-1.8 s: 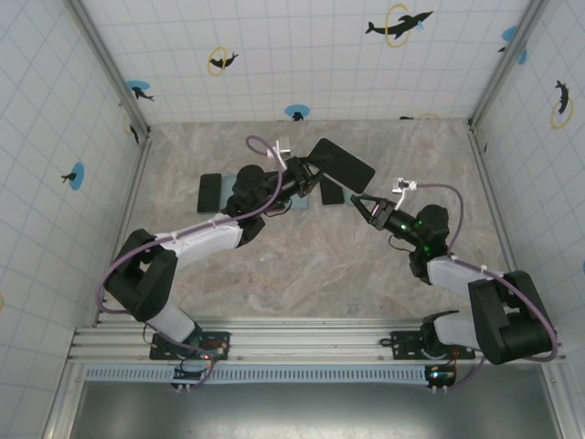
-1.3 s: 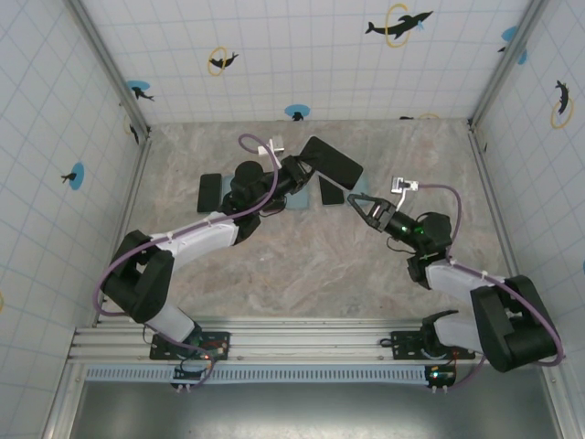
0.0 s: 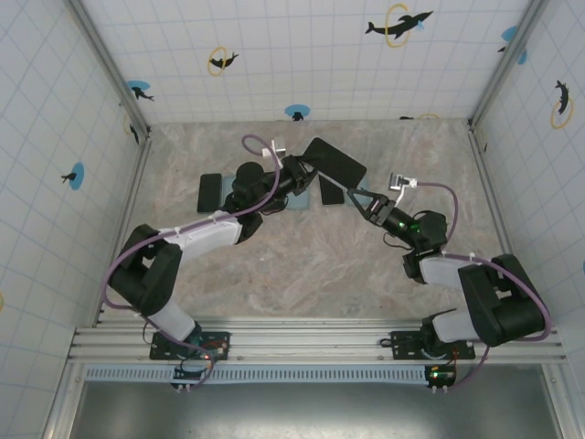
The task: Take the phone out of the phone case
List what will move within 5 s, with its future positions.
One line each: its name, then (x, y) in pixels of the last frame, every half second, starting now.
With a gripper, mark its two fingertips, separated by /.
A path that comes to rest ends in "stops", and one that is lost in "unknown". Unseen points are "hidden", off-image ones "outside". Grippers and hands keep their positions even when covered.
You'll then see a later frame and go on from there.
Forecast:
black-screened phone in a thin case: (334, 164) (334, 164) (339, 160) (339, 158) (328, 159) (328, 158) (328, 157) (345, 156) (346, 156) (336, 156) (331, 157)
robot's left gripper: (326, 159)/(326, 157) (328, 160)/(328, 158) (336, 155)/(335, 153) (329, 152)/(329, 151) (320, 156)/(322, 154) (320, 156)/(322, 154) (322, 152)/(322, 150) (337, 152)/(337, 150) (335, 150)/(336, 149) (322, 151)/(323, 150) (323, 152)/(324, 150)

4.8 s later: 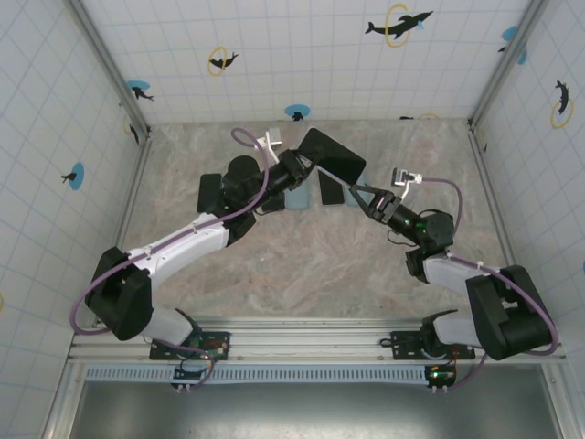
black-screened phone in a thin case: (331, 156) (331, 157) (332, 158) (331, 158) (331, 157) (331, 157) (331, 156) (340, 159) (343, 163) (325, 160) (322, 164)
robot's left gripper: (323, 151)/(323, 150) (324, 154)/(325, 152) (324, 154)/(325, 152) (323, 153)/(324, 152) (322, 152)/(323, 151) (322, 153)/(323, 151) (324, 150)/(324, 148) (333, 155)/(333, 153) (335, 158)/(335, 156) (316, 150)/(317, 150) (317, 157)/(318, 157)
robot's right gripper: (353, 186)/(351, 186) (351, 183)/(350, 183) (349, 185)/(348, 185) (349, 185)/(347, 185) (348, 186)/(347, 186) (347, 186)/(346, 187) (350, 181)/(350, 181) (349, 183)/(350, 183) (353, 186)/(354, 186) (354, 199)/(357, 195) (336, 205)/(337, 200)

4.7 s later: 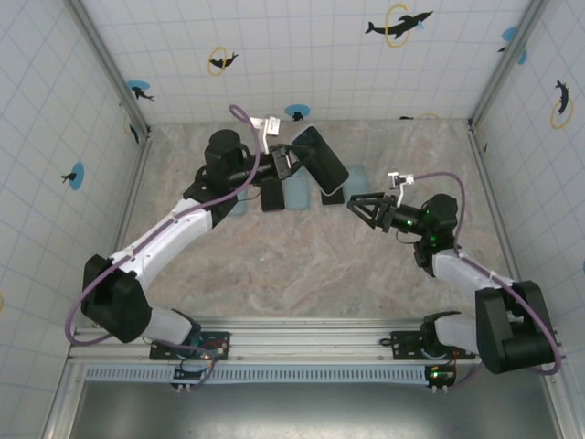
black-screened phone in a thin case: (320, 160) (324, 166) (325, 164) (325, 163) (324, 163) (323, 162) (322, 162) (322, 160) (322, 158) (344, 177) (325, 173)
robot's left gripper: (313, 152)/(315, 152) (318, 158)/(319, 158) (319, 155)/(320, 156) (318, 153)/(319, 154) (318, 154)/(319, 154) (317, 154)/(318, 154) (316, 156)/(316, 155) (316, 152)/(316, 152) (316, 151)/(316, 150) (336, 167)/(336, 166) (321, 163)/(322, 162)
robot's right gripper: (348, 203)/(351, 198) (332, 203)/(333, 200) (331, 199)/(330, 197) (329, 200)/(329, 199) (332, 199)/(331, 196) (334, 196)/(333, 195) (332, 197)/(332, 196) (334, 193)/(334, 192) (335, 192)/(335, 190) (339, 189)/(340, 189) (350, 191)/(355, 185)

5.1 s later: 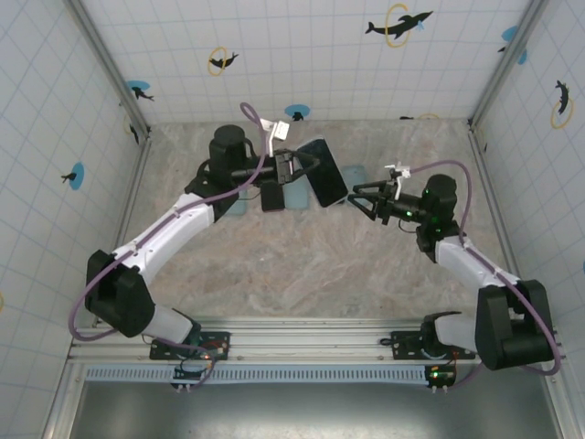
black-screened phone in a thin case: (321, 172) (312, 193) (312, 198) (312, 198) (310, 198) (308, 199) (307, 198) (310, 205) (307, 190) (305, 182) (304, 187)
robot's left gripper: (318, 162)/(319, 162) (312, 184)/(312, 186) (311, 189)/(312, 192) (311, 191)/(312, 193) (310, 190)/(310, 192) (308, 191)/(309, 194) (310, 187)/(310, 189) (312, 198)/(312, 199) (306, 178)/(307, 178) (303, 169)/(303, 168) (303, 176)/(303, 177)
robot's right gripper: (348, 196)/(353, 188) (332, 222)/(333, 207) (327, 232)/(326, 223) (325, 230)/(324, 222) (322, 229)/(321, 224) (319, 230)/(319, 227) (320, 227)/(320, 223) (317, 211)/(317, 209) (325, 204)/(328, 195) (333, 194)/(336, 189) (323, 226)/(322, 214)

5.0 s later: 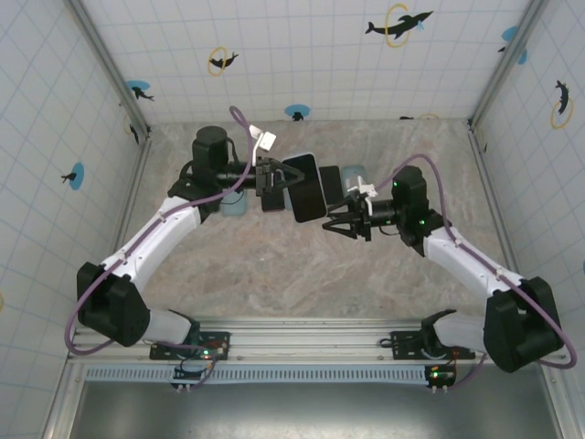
robot's right gripper: (322, 226)/(322, 214) (314, 233)/(313, 229) (313, 233)/(312, 228) (311, 229)/(310, 227) (310, 228)/(309, 224) (309, 228)/(309, 225) (308, 216)/(308, 213) (307, 208)/(307, 204) (309, 199)/(309, 195) (314, 180)/(314, 180) (334, 170)/(339, 164)

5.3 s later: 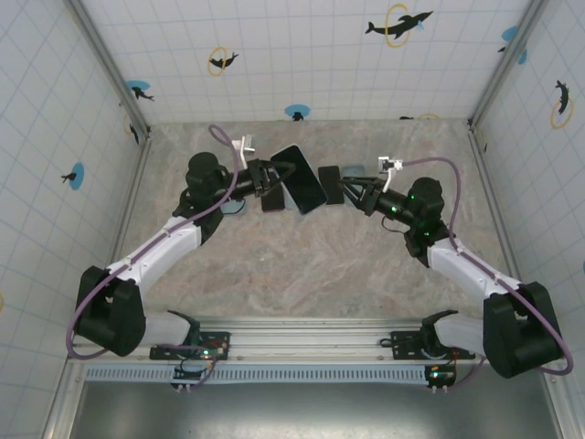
black-screened phone in a thin case: (299, 179) (298, 172) (296, 173) (296, 172) (301, 172) (316, 165) (325, 159) (323, 160) (326, 161) (326, 167) (330, 167)
robot's left gripper: (294, 168)/(295, 167) (292, 160)/(292, 159) (291, 163)/(291, 162) (290, 163)/(290, 162) (293, 162)/(293, 160) (293, 173)/(295, 162) (319, 204)/(320, 194) (323, 193)/(323, 182) (325, 192)/(324, 181) (327, 189)/(326, 178) (329, 181)/(329, 180)
robot's right gripper: (338, 181)/(342, 179) (330, 184)/(332, 183) (324, 189)/(326, 188) (316, 189)/(317, 191) (316, 186)/(316, 187) (327, 182)/(327, 183) (337, 174)/(337, 175) (332, 177)/(333, 178) (334, 179)/(335, 180) (335, 188)/(336, 189) (338, 187)/(339, 188)

